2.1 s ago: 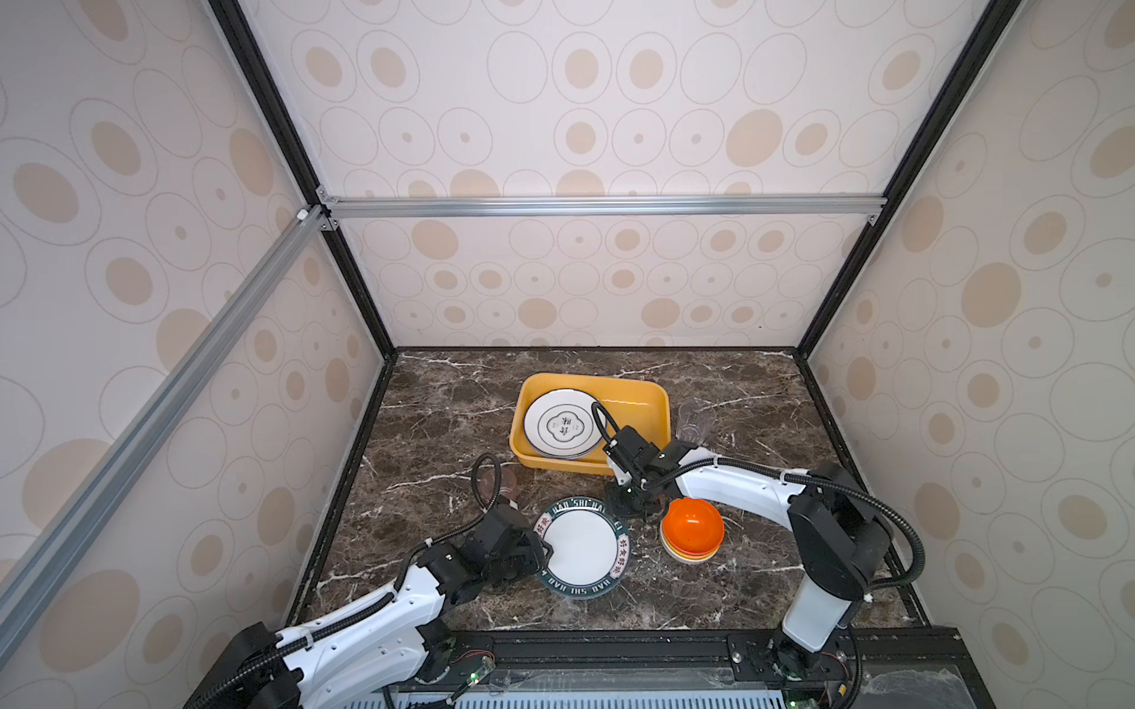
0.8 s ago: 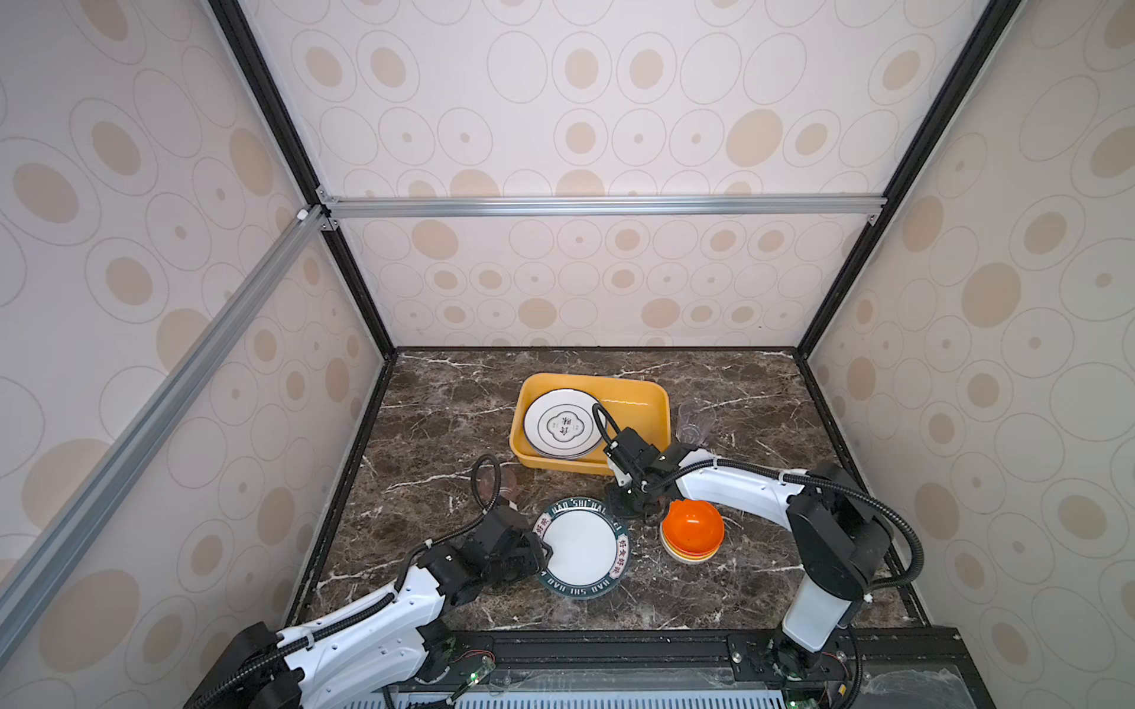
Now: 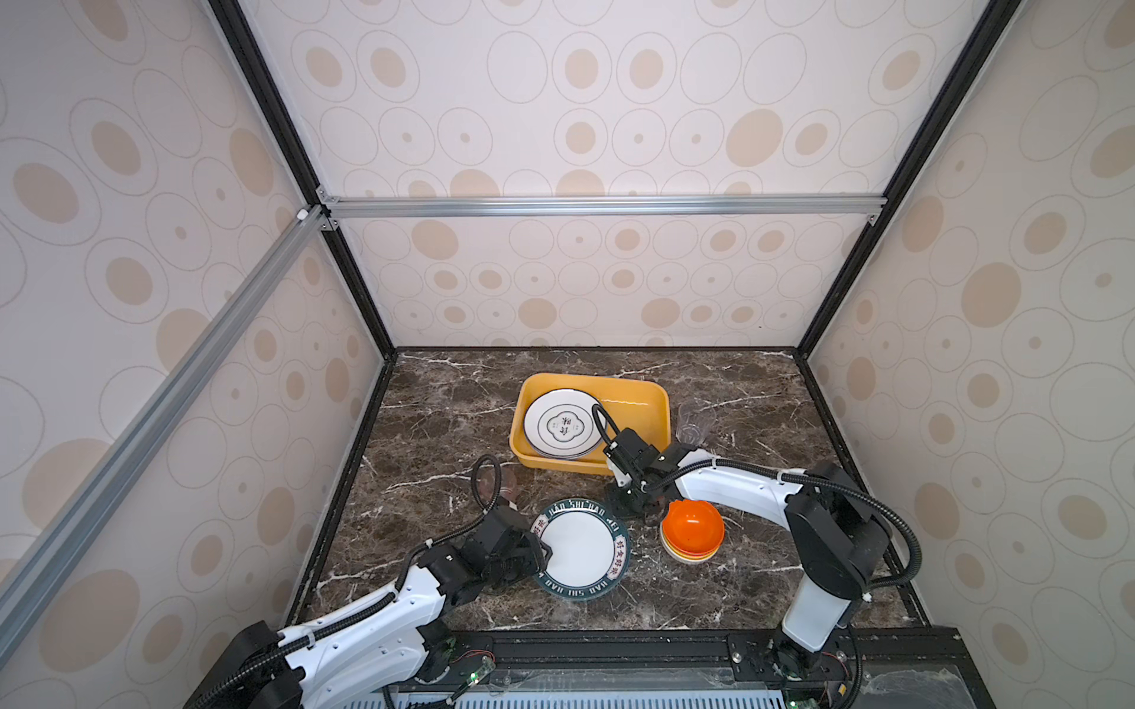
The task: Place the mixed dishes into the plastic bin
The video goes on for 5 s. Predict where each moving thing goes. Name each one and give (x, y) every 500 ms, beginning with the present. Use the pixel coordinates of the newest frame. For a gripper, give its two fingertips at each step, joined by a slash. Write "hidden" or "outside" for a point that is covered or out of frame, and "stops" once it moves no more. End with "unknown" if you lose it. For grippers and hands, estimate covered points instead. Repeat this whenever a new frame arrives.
white plate with green lettered rim: (580, 549) (578, 549) (569, 548) (568, 547) (569, 544) (569, 538) (579, 508) (597, 474) (606, 455) (604, 446) (601, 437)
robot's left gripper: (532, 561)/(550, 552) (530, 563)/(549, 554) (526, 566)/(545, 557) (529, 564)/(538, 560) (535, 553)/(538, 552) (533, 549)/(536, 547) (544, 517)/(546, 516) (562, 484)/(564, 482) (573, 468)/(574, 467) (564, 465)/(574, 454) (541, 462)/(554, 450)
robot's right gripper: (605, 516)/(612, 515) (602, 516)/(607, 516) (602, 519)/(605, 519) (600, 520)/(604, 520) (599, 520)/(606, 520) (605, 502)/(616, 501) (630, 483)/(644, 484) (642, 469)/(656, 475) (639, 454)/(645, 457) (640, 444)/(642, 445) (634, 432)/(636, 433)

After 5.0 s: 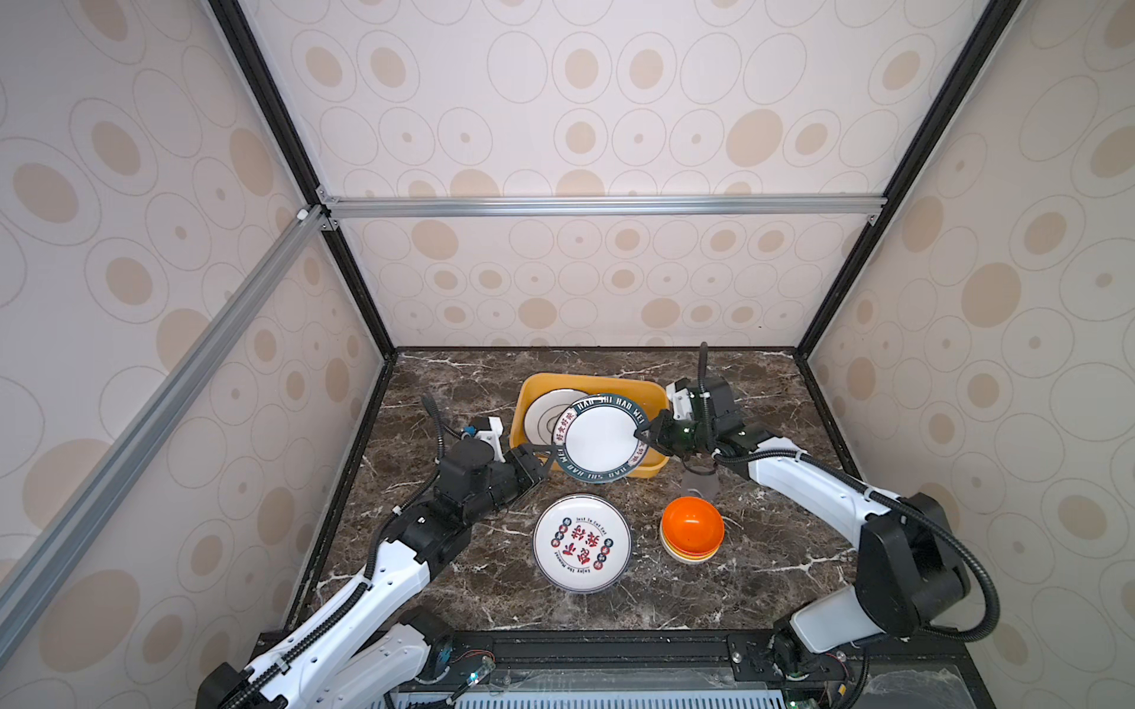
white plate with green lettered rim: (601, 438) (591, 431) (582, 422) (579, 422) (576, 422) (576, 424) (570, 424) stops
robot's left gripper: (542, 461)/(555, 449) (532, 468)/(546, 456) (530, 473)/(545, 460) (530, 473)/(545, 461) (530, 476)/(545, 463) (528, 479)/(543, 466) (527, 482)/(542, 470) (527, 487)/(542, 475) (524, 508)/(543, 494) (529, 530)/(550, 517) (527, 558)/(549, 546)
robot's right gripper: (635, 432)/(636, 433) (622, 424)/(623, 425) (613, 416)/(614, 417) (609, 415)/(611, 415) (608, 417)/(610, 418) (607, 417)/(611, 420) (605, 416)/(609, 419) (605, 420)/(610, 424) (613, 427)/(626, 432) (619, 464)/(634, 468) (615, 495)/(629, 498)

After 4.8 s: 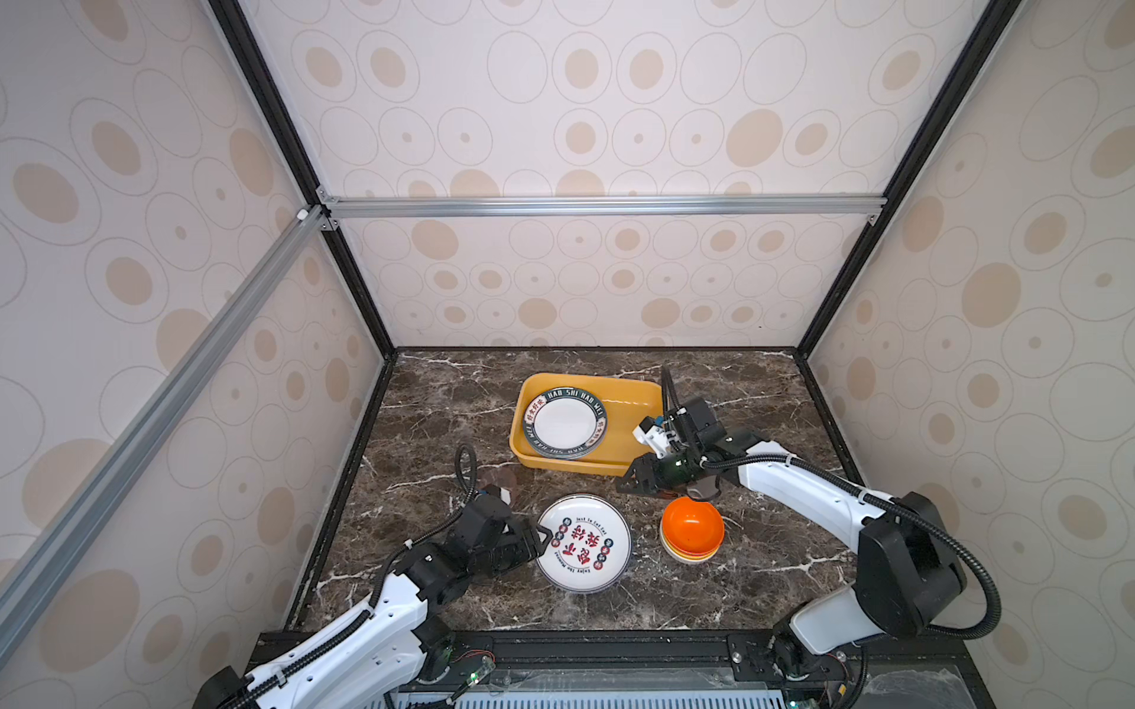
white plate with red characters: (582, 544) (582, 544) (582, 544) (582, 544) (582, 545) (585, 539) (589, 517) (594, 495) (598, 473) (598, 463) (598, 452)
robot's left gripper: (529, 547)/(551, 535) (529, 564)/(546, 553) (535, 564)/(545, 556) (541, 561)/(547, 557) (544, 558)/(546, 556) (545, 551)/(546, 550) (548, 521)/(549, 520) (549, 501)/(551, 500) (556, 485)/(558, 484) (558, 478)/(560, 476) (548, 470)/(562, 457)
robot's right gripper: (616, 488)/(630, 491) (614, 493)/(628, 495) (613, 491)/(627, 494) (614, 491)/(627, 494) (614, 489)/(628, 493) (619, 484)/(633, 488) (637, 464)/(651, 469) (641, 461)/(653, 467) (638, 457)/(646, 462) (639, 455)/(640, 456) (637, 441)/(638, 441)

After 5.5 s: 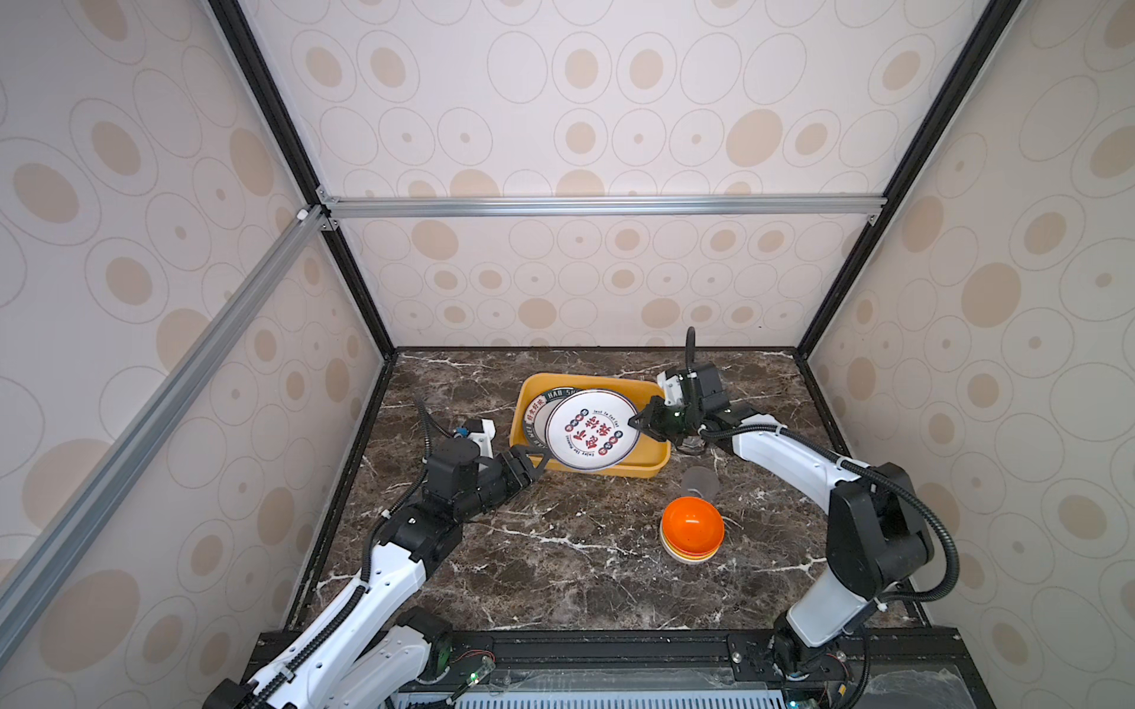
white plate with red characters: (591, 429) (585, 422) (580, 419) (577, 421) (575, 421) (572, 420) stops
robot's left gripper: (532, 468)/(549, 453) (527, 476)/(545, 461) (526, 479)/(544, 463) (526, 479)/(544, 464) (525, 481)/(543, 466) (525, 486)/(543, 470) (525, 487)/(543, 471) (525, 489)/(542, 473) (527, 490)/(545, 474) (554, 482)/(578, 471) (596, 479)/(624, 476)
robot's right gripper: (630, 420)/(631, 421) (623, 413)/(624, 414) (612, 409)/(613, 410) (611, 412)/(612, 413) (608, 412)/(609, 413) (606, 413)/(611, 416) (603, 411)/(610, 415) (599, 413)/(607, 417) (611, 414)/(623, 418) (644, 427)/(659, 431) (695, 468)/(716, 473)

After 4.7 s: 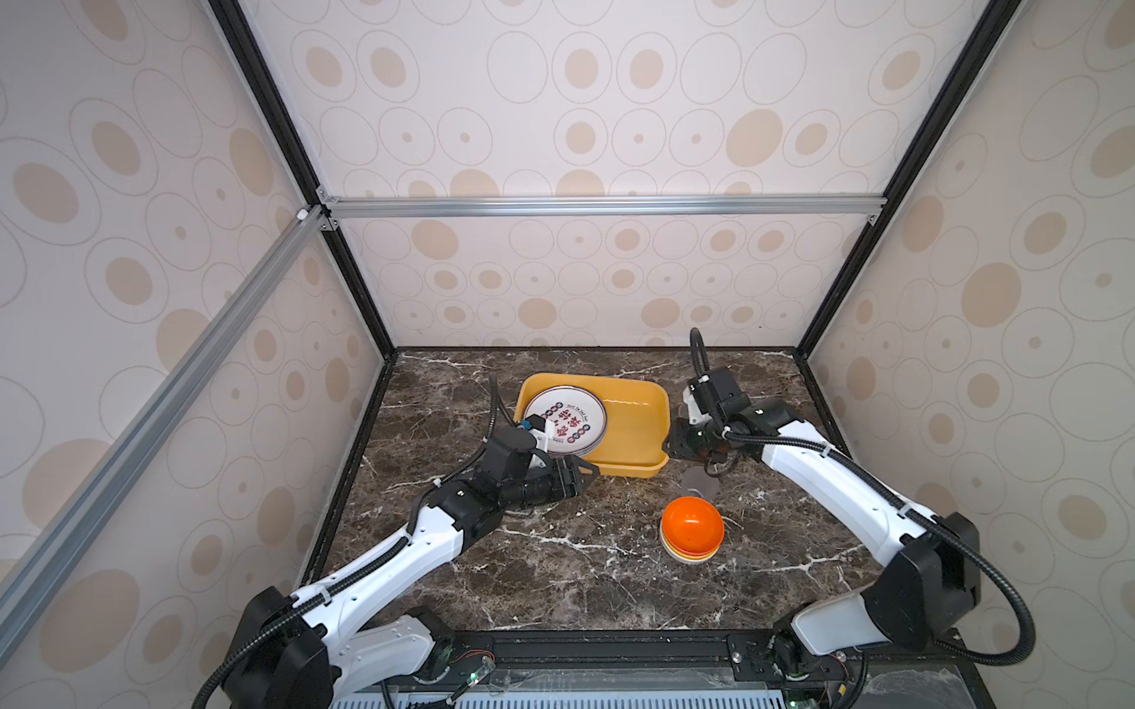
orange bowl: (692, 526) (692, 526) (692, 526) (692, 526) (692, 524) (693, 514) (687, 489) (663, 453) (639, 420) (635, 412) (633, 406)
robot's left gripper: (574, 480)/(598, 473) (606, 483)/(634, 483) (610, 485)/(640, 487) (609, 484)/(639, 487) (609, 485)/(637, 488) (606, 485)/(635, 487) (595, 480)/(624, 480) (575, 476)/(604, 472) (565, 480)/(594, 474) (558, 480)/(587, 474) (555, 482)/(584, 476)
robot's right gripper: (661, 445)/(679, 449) (712, 488)/(735, 494) (718, 522)/(734, 527) (714, 527)/(723, 531) (717, 530)/(719, 531) (719, 524)/(720, 524) (714, 496)/(715, 496) (688, 457)/(688, 457) (662, 422)/(663, 422) (655, 411)/(655, 411) (655, 411)/(655, 411)

